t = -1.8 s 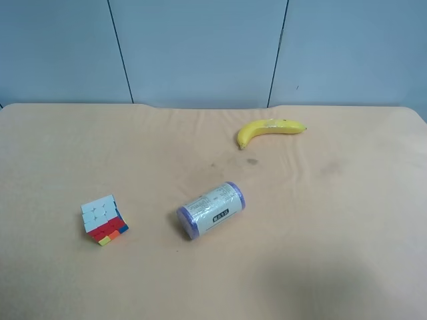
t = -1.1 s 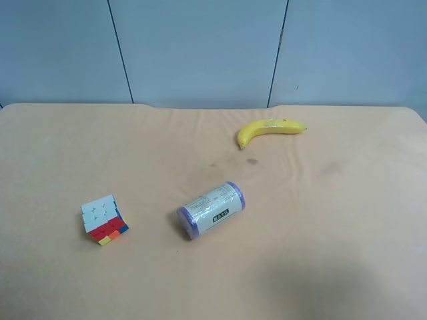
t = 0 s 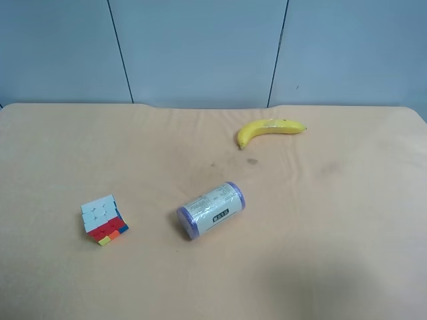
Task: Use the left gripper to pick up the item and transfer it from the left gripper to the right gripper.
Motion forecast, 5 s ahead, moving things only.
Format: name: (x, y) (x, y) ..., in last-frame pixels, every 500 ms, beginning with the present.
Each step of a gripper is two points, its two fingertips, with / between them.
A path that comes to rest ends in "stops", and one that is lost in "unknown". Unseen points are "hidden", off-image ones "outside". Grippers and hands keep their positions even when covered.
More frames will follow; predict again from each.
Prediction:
Rubik's cube: (105, 220) (105, 220) (105, 220) (105, 220) (105, 220) (105, 220) (105, 208) (103, 179) (124, 172) (155, 179) (171, 173)
left gripper: outside (1, 206)/(23, 185) (22, 212)/(79, 193) (49, 222)/(116, 201) (72, 229)/(129, 207) (81, 228)/(126, 213) (85, 216)/(124, 203) (81, 187)/(123, 177) (117, 180)/(132, 167) (162, 191)/(150, 168) (175, 188)/(165, 161)

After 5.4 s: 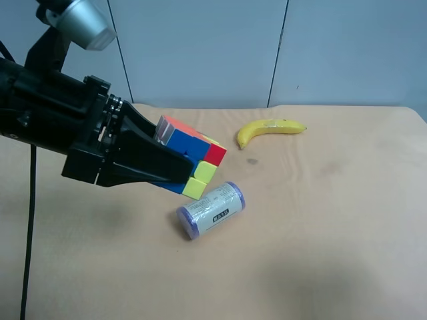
Rubik's cube: (187, 157) (196, 143) (204, 114) (211, 77) (212, 63) (213, 63) (213, 63) (213, 65) (214, 65) (214, 67) (214, 74)
left gripper: (191, 172)/(181, 144) (198, 161)/(190, 126) (207, 134)/(198, 96) (216, 97)/(204, 62) (218, 85)/(206, 50) (218, 85)/(206, 49) (218, 86)/(206, 49) (218, 88)/(206, 51) (218, 88)/(206, 51) (218, 90)/(206, 53) (218, 96)/(207, 58)
right gripper: outside outside outside (361, 19)/(371, 71) (334, 0)/(328, 39) (311, 0)/(293, 62) (269, 6)/(263, 97) (208, 21)/(215, 136) (205, 19)/(211, 138) (205, 21)/(210, 134) (206, 30)/(208, 121)

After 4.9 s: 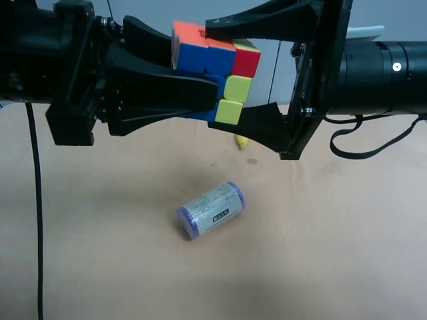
Rubik's cube: (215, 73) (212, 81) (210, 89) (208, 96) stops
left gripper: (218, 96)/(207, 59) (219, 94)/(207, 53) (221, 91)/(207, 48) (217, 77)/(201, 37) (183, 22)/(171, 6) (131, 30)/(117, 17) (101, 106)/(53, 76) (57, 141)/(12, 108) (35, 171)/(0, 141) outside outside
right gripper: (206, 29)/(208, 121) (205, 39)/(210, 122) (205, 50)/(212, 123) (204, 59)/(213, 124) stops

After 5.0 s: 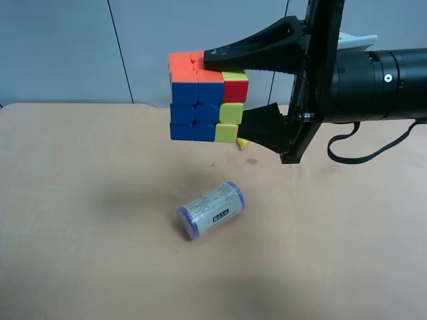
Rubik's cube: (208, 96) (208, 95) (206, 94) (278, 84) (344, 92) (334, 118) (310, 149) (303, 168) (296, 175) stops
right gripper: (204, 60)/(213, 123) (203, 62)/(216, 119) (199, 66)/(220, 112) (262, 77)/(296, 89) (324, 96)/(360, 90) (316, 121)/(348, 114) (295, 152)/(322, 143) (287, 169)/(319, 159) (280, 173)/(323, 159) (318, 129)/(361, 119) (361, 81)/(401, 76)

